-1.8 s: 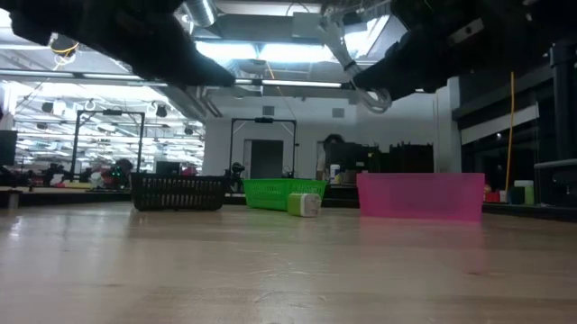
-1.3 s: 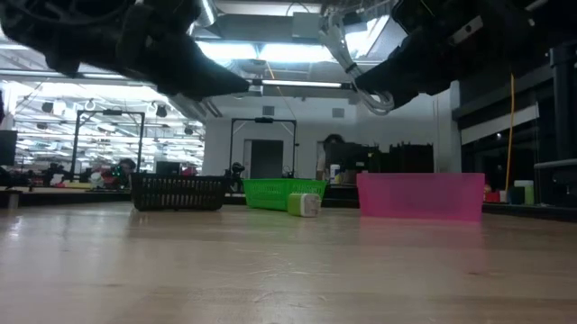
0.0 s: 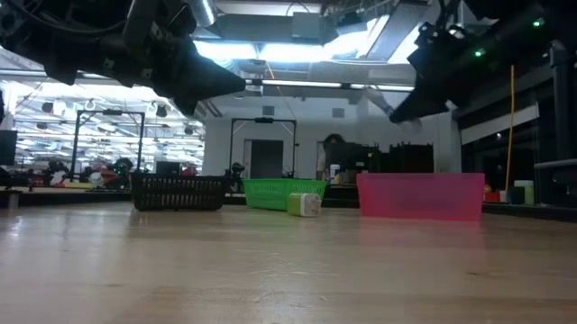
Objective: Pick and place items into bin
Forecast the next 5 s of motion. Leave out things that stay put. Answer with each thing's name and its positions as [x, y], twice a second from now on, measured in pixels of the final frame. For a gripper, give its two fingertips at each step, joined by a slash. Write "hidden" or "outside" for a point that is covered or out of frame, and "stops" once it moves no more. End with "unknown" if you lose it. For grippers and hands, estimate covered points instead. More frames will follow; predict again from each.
white coiled cable: [392, 111] [399, 130] [407, 150] [411, 165] hidden hidden hidden hidden hidden hidden hidden
robot's right gripper: [393, 122]/[393, 122] [419, 127]/[419, 127] [424, 156]/[424, 156] [415, 178]/[416, 178] [414, 185]/[415, 185] [412, 185]/[416, 185] [407, 161]/[411, 162] [387, 112]/[387, 112] [385, 105]/[385, 105] [369, 112]/[369, 113] [357, 127]/[357, 127]

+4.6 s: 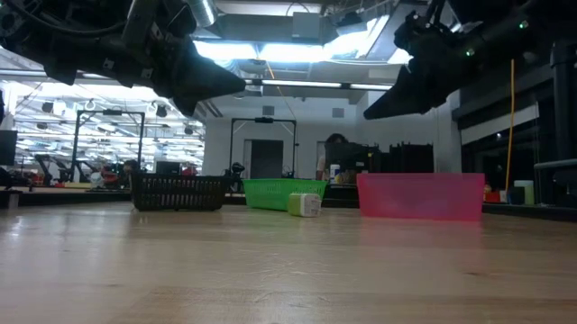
robot's left gripper: [245, 87]/[245, 87] [245, 88]/[245, 88] [256, 125]/[256, 125] [285, 133]/[285, 133] [292, 164]/[292, 164] [299, 159]/[295, 163] [305, 149]/[297, 161] [317, 139]/[312, 151] [316, 139]/[311, 152] [318, 144]/[313, 153] [309, 155]/[299, 162]
robot's right gripper: [367, 119]/[367, 119] [356, 130]/[356, 131] [357, 131]/[357, 131] [356, 132]/[356, 132] [375, 144]/[375, 144] [380, 136]/[380, 136] [379, 131]/[379, 131] [375, 123]/[375, 123] stops

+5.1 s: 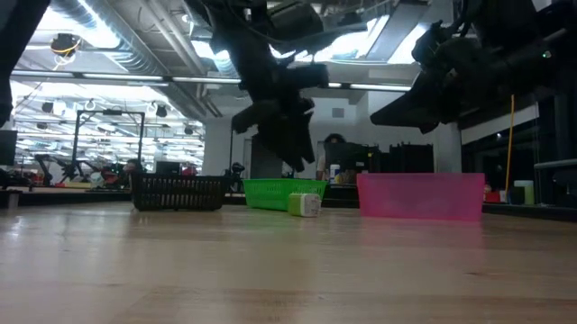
green and white charger plug: [304, 204] [304, 205] [305, 205] [303, 205] [304, 205] [304, 205] [303, 206] [297, 189] [281, 154] [265, 124] [252, 85]
robot's left gripper: [310, 161]/[299, 169] [309, 195]/[297, 207] [307, 198]/[296, 210] [309, 201]/[300, 210] [298, 204]/[293, 210] [302, 203]/[295, 211] [303, 204]/[298, 210] [293, 194]/[286, 198] [288, 155]/[281, 154] [264, 129]/[258, 127] [252, 92]/[247, 87]

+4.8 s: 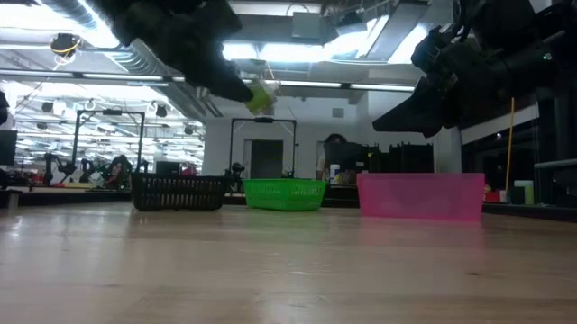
green and white charger plug: [259, 97] [241, 67] [224, 73] [209, 86] [194, 101] [178, 118] [160, 138] [157, 176] hidden hidden hidden
robot's left gripper: [258, 104]/[253, 100] [239, 75]/[234, 69] [221, 77]/[216, 71] [220, 90]/[219, 86] [203, 90]/[204, 86] [174, 118]/[177, 114] [154, 140]/[159, 139] [149, 174]/[152, 177] [162, 176]/[164, 180] [161, 177]/[163, 181] [181, 139]/[182, 141]
robot's right gripper: [375, 131]/[375, 131] [375, 130]/[375, 130] [375, 131]/[375, 131] [374, 130]/[374, 130] [374, 130]/[374, 130] [374, 130]/[374, 130] [366, 124]/[366, 124] [361, 111]/[361, 111] [360, 111]/[360, 111] [360, 111]/[360, 111] [362, 117]/[362, 117]

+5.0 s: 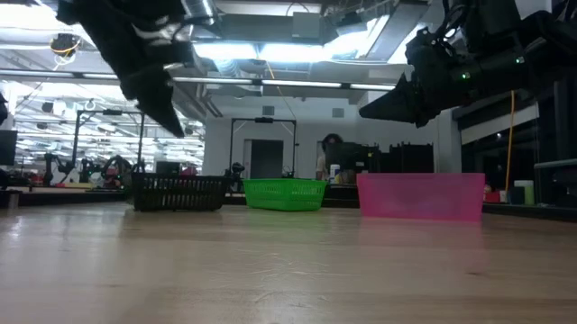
robot's left gripper: [181, 139]/[182, 141] [184, 104]/[185, 104] [182, 77]/[182, 77] [167, 69]/[167, 69] [162, 72]/[162, 72] [159, 85]/[159, 85] stops
robot's right gripper: [362, 117]/[362, 117] [366, 129]/[366, 129] [367, 133]/[367, 133] [367, 133]/[367, 133] [365, 127]/[365, 127] [390, 61]/[390, 61] [437, 76]/[437, 76] [456, 65]/[456, 65] [467, 63]/[467, 63] [465, 78]/[465, 78] [465, 83]/[465, 83]

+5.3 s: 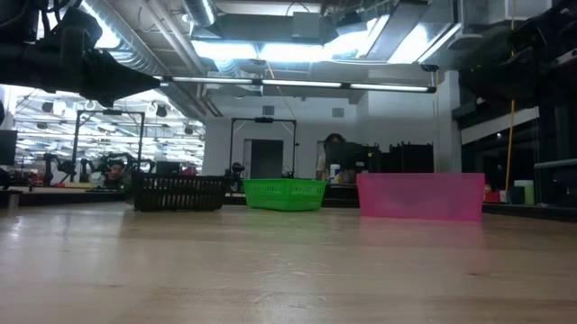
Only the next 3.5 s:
robot's right gripper: [465, 83]/[465, 83] [475, 76]/[475, 76] [494, 67]/[494, 67] stops

